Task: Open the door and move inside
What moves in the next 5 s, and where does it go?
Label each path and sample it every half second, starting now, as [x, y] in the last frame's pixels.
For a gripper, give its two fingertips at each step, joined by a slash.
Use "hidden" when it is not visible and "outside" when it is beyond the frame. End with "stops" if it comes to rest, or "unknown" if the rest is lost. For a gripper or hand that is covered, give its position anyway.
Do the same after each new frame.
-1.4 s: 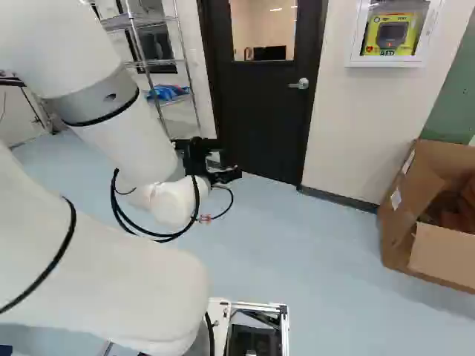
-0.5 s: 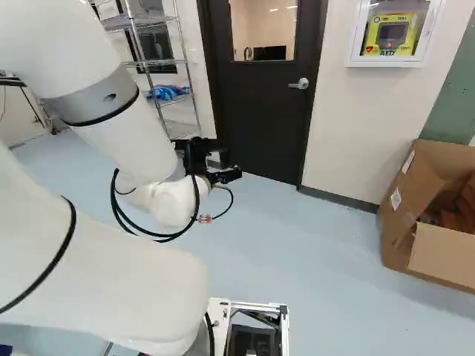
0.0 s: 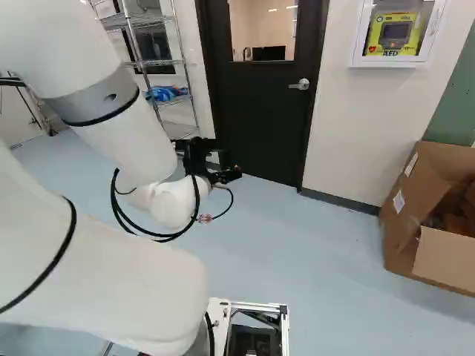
dark door with window: [262, 84] [263, 85] [264, 86] [261, 88] [246, 91] [225, 94] [222, 97] [223, 100] [211, 102] [196, 104] [186, 107]

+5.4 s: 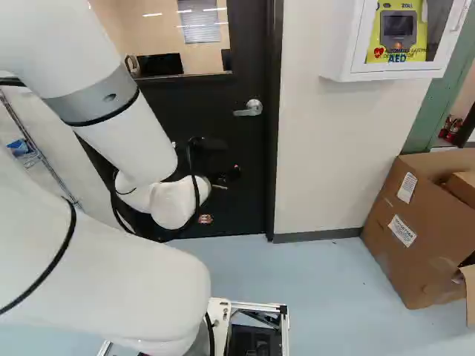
black robot gripper: [200, 165]/[237, 168] [200, 165]/[237, 168] [201, 163]/[237, 165] [204, 156]/[238, 158] [207, 144]/[240, 145] [210, 131]/[242, 133] [213, 119]/[243, 120] [215, 108]/[244, 109] [216, 101]/[244, 102] [217, 94]/[244, 94] [219, 100]/[245, 100]

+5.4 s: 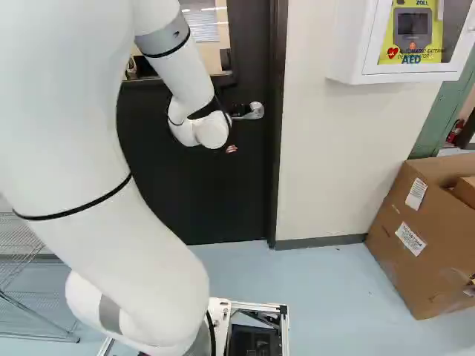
black robot gripper: [220, 105]/[245, 105] [220, 113]/[245, 113] [221, 121]/[245, 121] [222, 129]/[246, 129] [224, 133]/[246, 133] [225, 132]/[246, 132] [226, 130]/[247, 130] [227, 128]/[247, 128] [228, 126]/[247, 126] [229, 125]/[247, 125] [227, 123]/[245, 123]

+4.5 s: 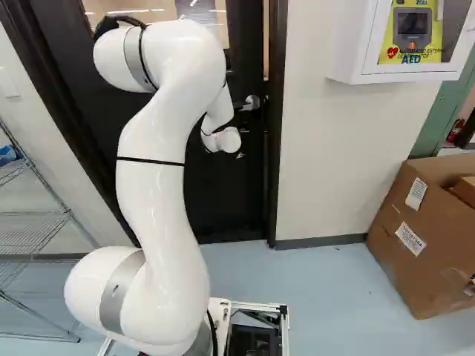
black robot gripper: [229, 125]/[247, 125] [227, 123]/[245, 123] [226, 122]/[242, 122] [222, 121]/[238, 121] [220, 121]/[236, 121] [219, 121]/[235, 121] [218, 121]/[234, 121] [216, 121]/[234, 121] [214, 122]/[233, 122] stops

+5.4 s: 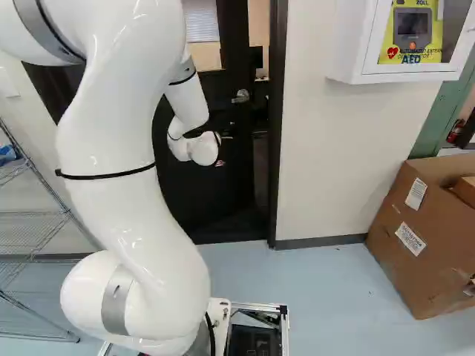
dark door with window: [171, 105] [171, 105] [171, 105] [171, 105] [171, 105] [171, 106] [171, 107] [174, 109] [178, 111] [182, 113] [174, 118]
black robot gripper: [212, 126]/[235, 126] [212, 128]/[237, 129] [212, 133]/[240, 135] [212, 137]/[242, 139] [212, 141]/[243, 142] stops

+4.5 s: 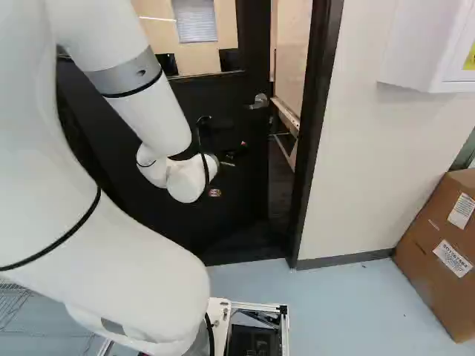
dark door with window: [182, 113] [174, 118] [166, 122] [169, 123] stops
black robot gripper: [212, 142]/[243, 143] [212, 142]/[243, 143] [212, 142]/[243, 143] [212, 142]/[243, 143] [212, 142]/[243, 143] [212, 142]/[243, 143] [211, 140]/[242, 142] [212, 140]/[243, 143] [210, 141]/[242, 145] [207, 142]/[239, 146] [202, 142]/[234, 148]

